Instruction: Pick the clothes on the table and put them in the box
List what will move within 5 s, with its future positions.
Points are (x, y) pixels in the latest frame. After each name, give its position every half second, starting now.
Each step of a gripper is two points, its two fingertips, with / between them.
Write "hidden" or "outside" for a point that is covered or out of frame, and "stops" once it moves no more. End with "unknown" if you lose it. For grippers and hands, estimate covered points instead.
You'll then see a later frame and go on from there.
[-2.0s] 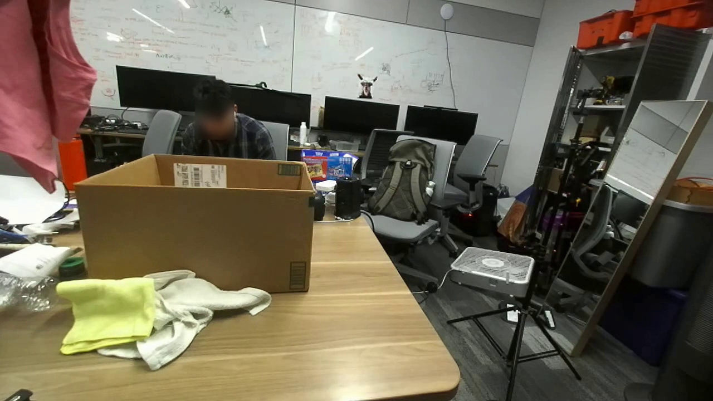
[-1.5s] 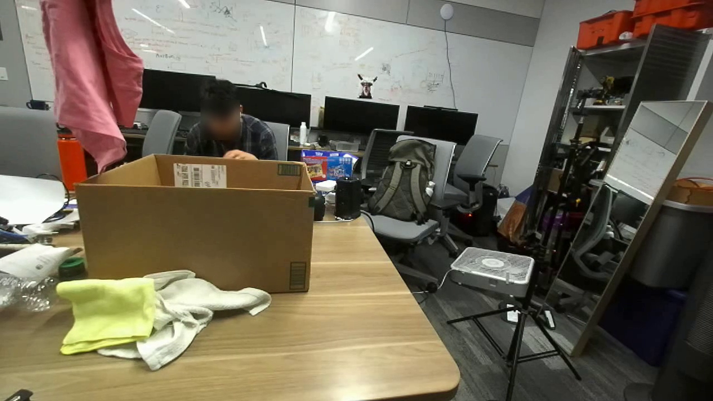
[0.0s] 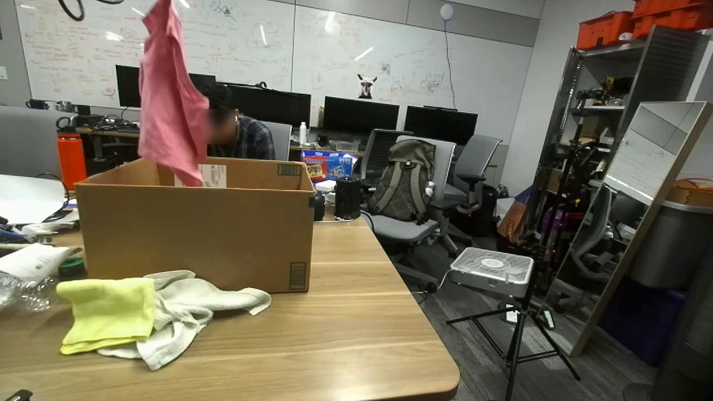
gripper: outside outside (141, 15)/outside (140, 22)/outside (141, 36)/(110, 18) (172, 66)/(140, 57) (188, 93)/(155, 93) (195, 118)/(156, 125) (210, 143)/(161, 158) (208, 154)/(155, 172) (186, 185)/(126, 197)

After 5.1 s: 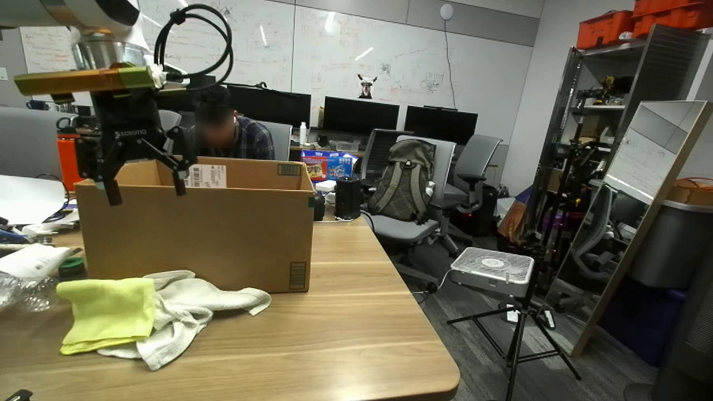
gripper: (182, 195)/(122, 204) (174, 220)/(116, 225) (163, 245)/(104, 249) (150, 257)/(91, 258) (148, 263)/(90, 265) (152, 277)/(93, 284) (138, 290)/(77, 297) (130, 280)/(71, 284) (155, 273)/(101, 278) (178, 279)/(126, 287) (178, 288)/(125, 299)

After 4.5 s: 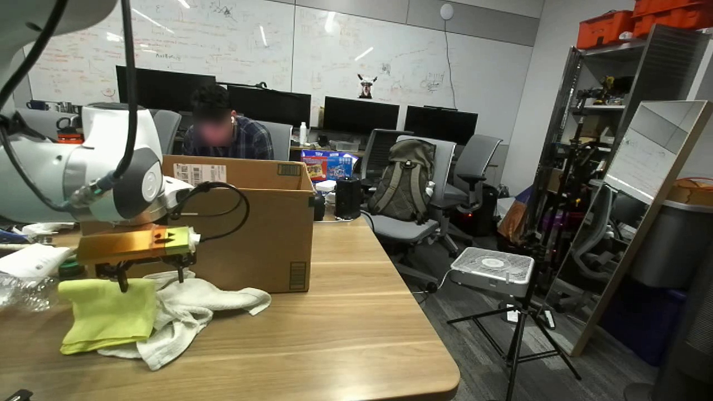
yellow cloth: (108, 313) (108, 314) (109, 315) (111, 314) (115, 306) (147, 291) (174, 270) (178, 245) (157, 210) (131, 174) (129, 134)
white towel: (178, 315) (178, 315) (178, 316) (178, 316) (180, 316) (201, 315) (216, 307) (219, 291) (204, 262) (175, 231) (151, 192)
gripper: (178, 279)/(126, 288) (178, 289)/(125, 300) (178, 295)/(125, 307) (166, 298)/(136, 304) (160, 293)/(158, 293) (191, 267)/(189, 267) (214, 234)/(212, 234) (214, 203)/(212, 203) (188, 165)/(186, 165) (169, 133)/(168, 133) (149, 94)/(147, 93)

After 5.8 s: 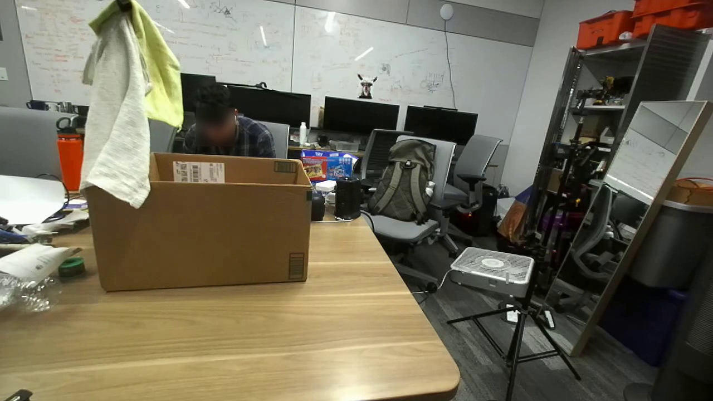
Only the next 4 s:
yellow cloth: (147, 60) (155, 27) (153, 10) (164, 8) (175, 7) (192, 8) (183, 138) hidden hidden
white towel: (117, 111) (113, 67) (119, 54) (124, 49) (131, 47) (157, 47) (127, 165) hidden hidden
gripper: (125, 7)/(124, 5) outside outside outside outside outside outside outside outside

